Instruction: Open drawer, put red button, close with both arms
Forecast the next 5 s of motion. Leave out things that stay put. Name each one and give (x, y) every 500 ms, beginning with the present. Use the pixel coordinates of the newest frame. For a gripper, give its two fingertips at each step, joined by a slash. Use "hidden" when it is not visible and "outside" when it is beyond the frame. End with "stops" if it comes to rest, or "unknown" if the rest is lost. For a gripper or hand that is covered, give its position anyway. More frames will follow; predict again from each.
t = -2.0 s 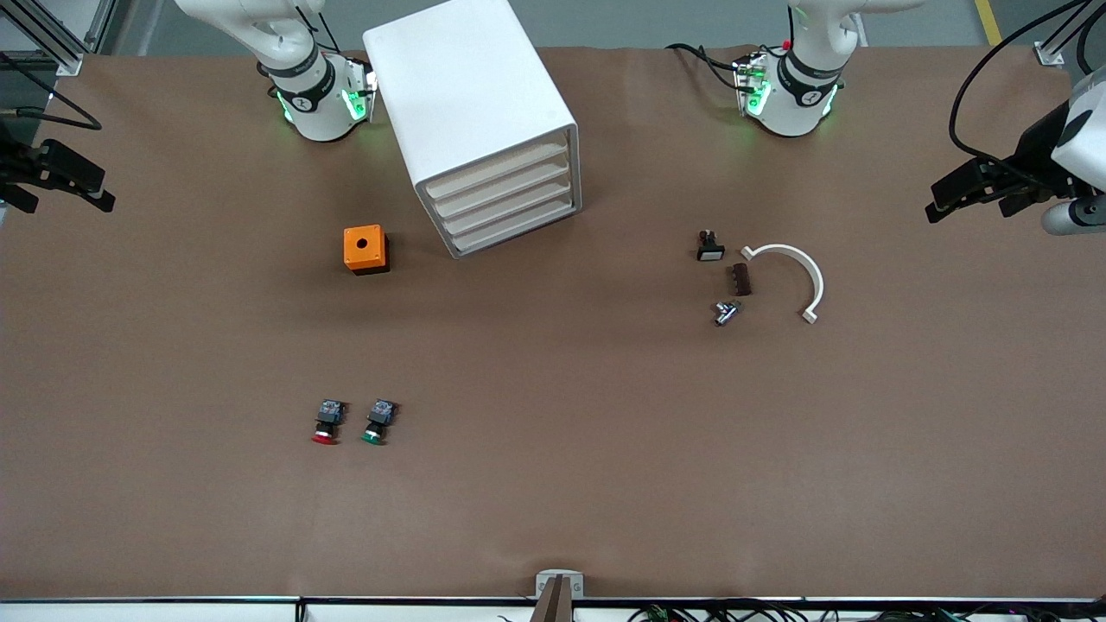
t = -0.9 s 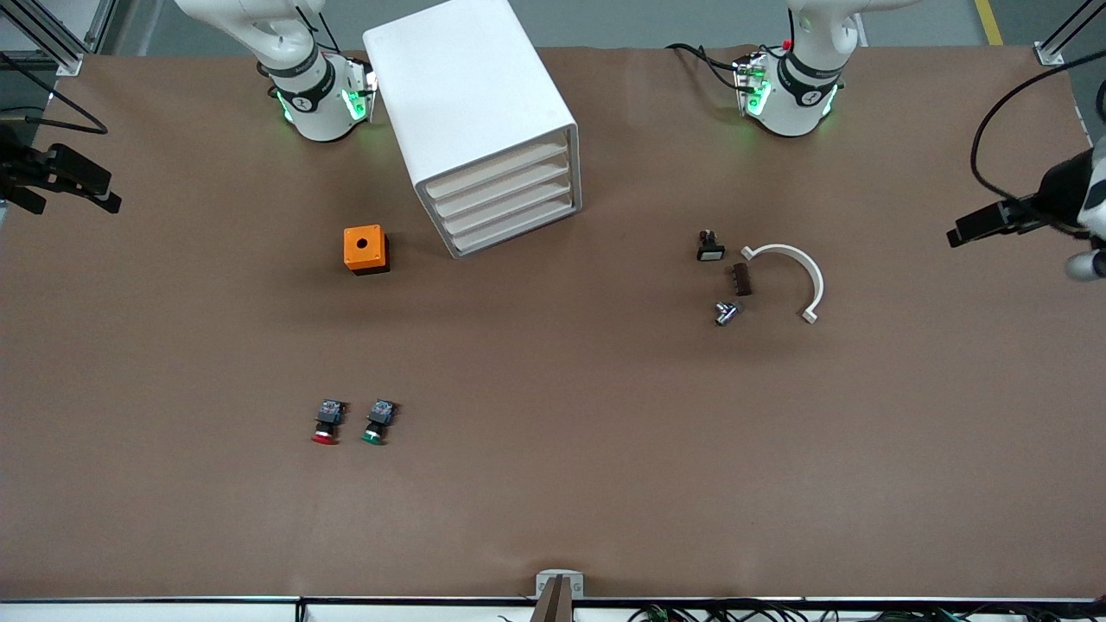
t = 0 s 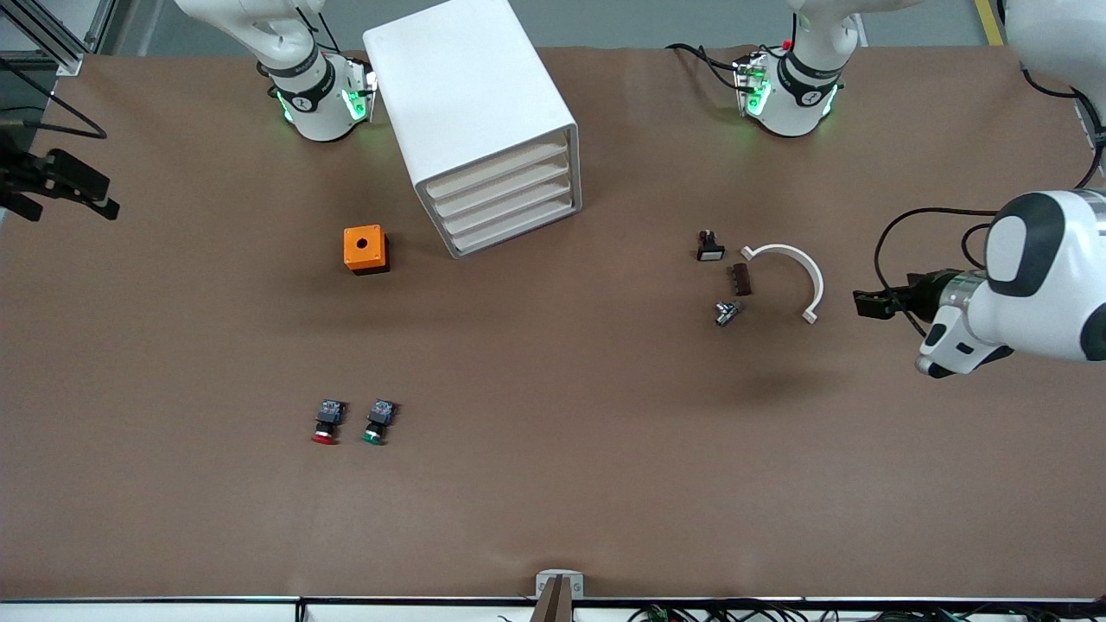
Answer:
red push button: (328, 422) (328, 422) (328, 422) (328, 422) (328, 422) (328, 422) (328, 422) (328, 422) (321, 411) (308, 385) (367, 321)
white cabinet drawer: (486, 155) (486, 155) (486, 155) (486, 155) (486, 155) (486, 155) (486, 155) (486, 155) (486, 157) (488, 160) (498, 182)
robot's left gripper: (857, 297)/(907, 280) (774, 299)/(820, 273) (695, 291)/(731, 253) (626, 277)/(642, 231) (574, 254)/(579, 212) (554, 236)/(551, 203) (540, 202)/(537, 177) (535, 181)/(533, 165) (536, 172)/(535, 166) (539, 176)/(538, 172) (553, 216)/(552, 211)
robot's right gripper: (42, 214)/(114, 213) (90, 277)/(154, 277) (135, 314)/(194, 320) (220, 365)/(272, 376) (263, 395)/(310, 407) (297, 407)/(341, 419) (310, 406)/(353, 418) (313, 409)/(349, 419) (323, 410)/(342, 415) (309, 366)/(329, 376) (380, 284)/(398, 299)

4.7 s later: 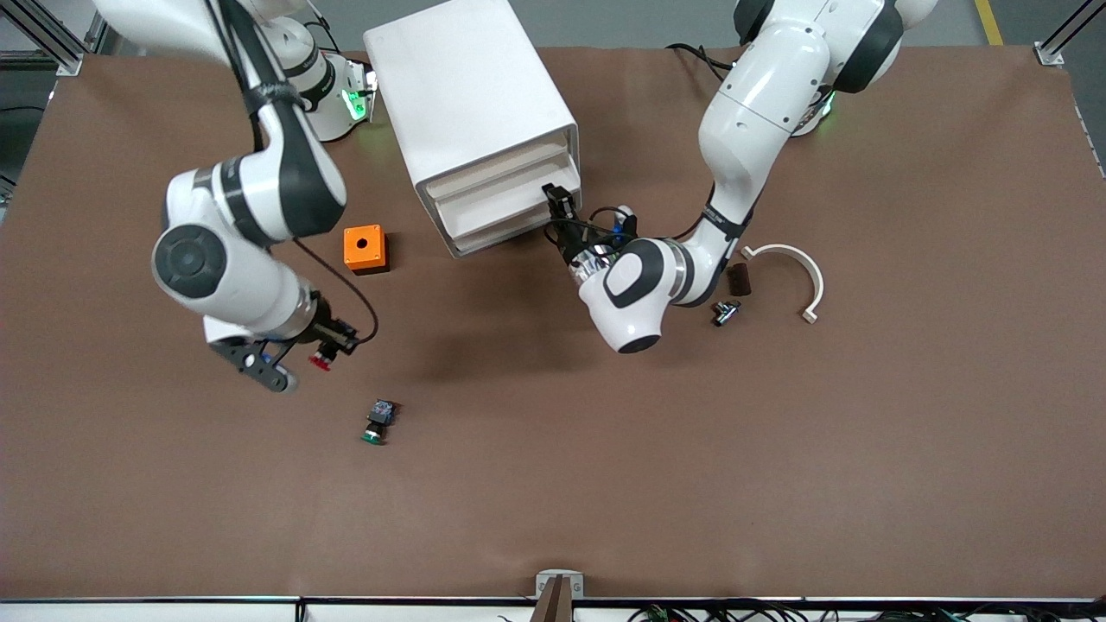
red push button: (327, 351) (397, 299) (468, 247) (511, 223) (530, 223) (549, 223) (552, 224) (553, 225) (553, 225) hidden hidden
white cabinet drawer: (493, 171) (502, 190) (511, 209) stops
robot's left gripper: (545, 190)/(545, 186) (557, 230)/(556, 224) (567, 245)/(566, 239) (566, 266)/(568, 240) (574, 305)/(593, 261) (595, 338)/(622, 297) (587, 364)/(620, 330) (577, 369)/(615, 340) (560, 348)/(604, 327) (530, 320)/(575, 300) (511, 294)/(554, 274)
robot's right gripper: (334, 329)/(353, 341) (419, 260)/(435, 276) (488, 223)/(502, 240) (528, 204)/(540, 220) (541, 206)/(552, 223) (556, 209)/(566, 226) (554, 200)/(577, 236) (472, 237)/(514, 269) (340, 301)/(396, 316) (172, 306)/(236, 305) (126, 282)/(192, 280)

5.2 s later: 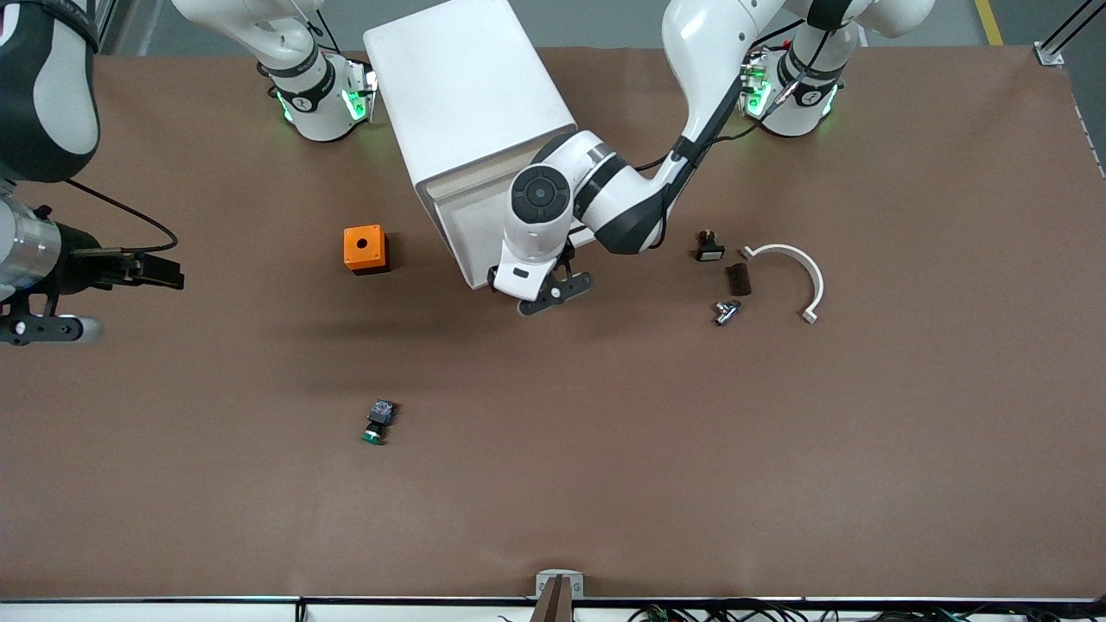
white cabinet drawer: (512, 211) (500, 185) (491, 167) (486, 157) stops
robot's left gripper: (506, 285)/(550, 266) (492, 258)/(534, 238) (478, 238)/(519, 217) (475, 229)/(513, 205) (473, 227)/(511, 202) (472, 227)/(510, 201) (485, 252)/(523, 224) (569, 284)/(616, 258) (733, 258)/(792, 239) (848, 252)/(913, 238) (906, 226)/(975, 222)
robot's right gripper: (114, 282)/(180, 282) (80, 281)/(147, 284) (45, 271)/(112, 277) (15, 223)/(85, 228) (16, 213)/(86, 217) stops

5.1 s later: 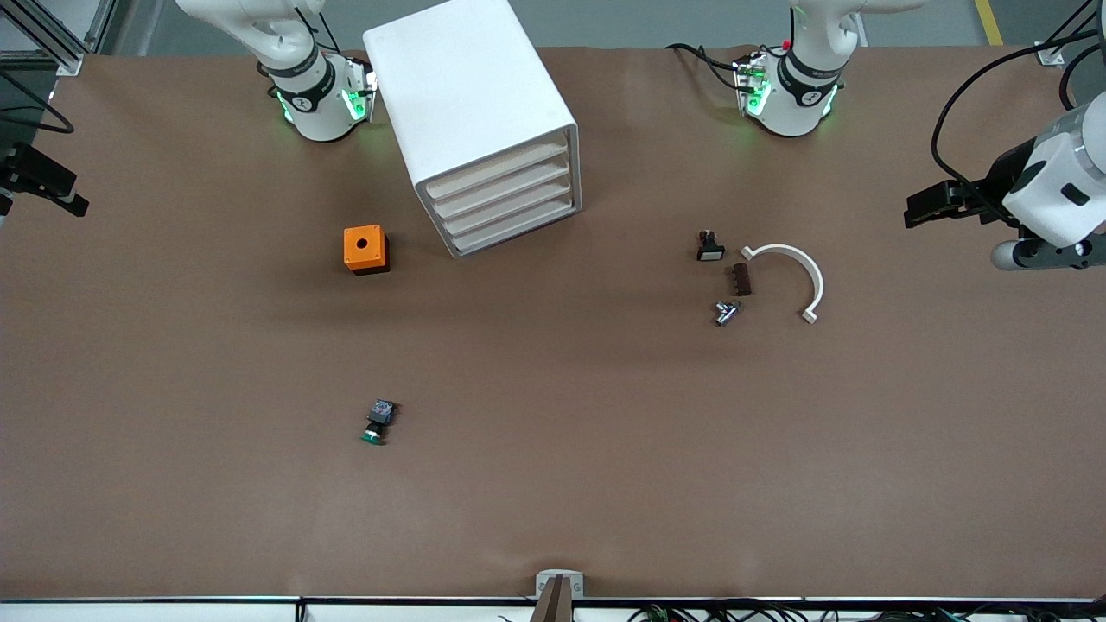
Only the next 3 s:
robot's left gripper: (908, 222)/(977, 218) (924, 211)/(993, 209) (937, 202)/(1007, 200) (949, 191)/(1022, 188) (948, 192)/(1021, 189) (946, 194)/(1019, 192) (941, 203)/(1012, 200)

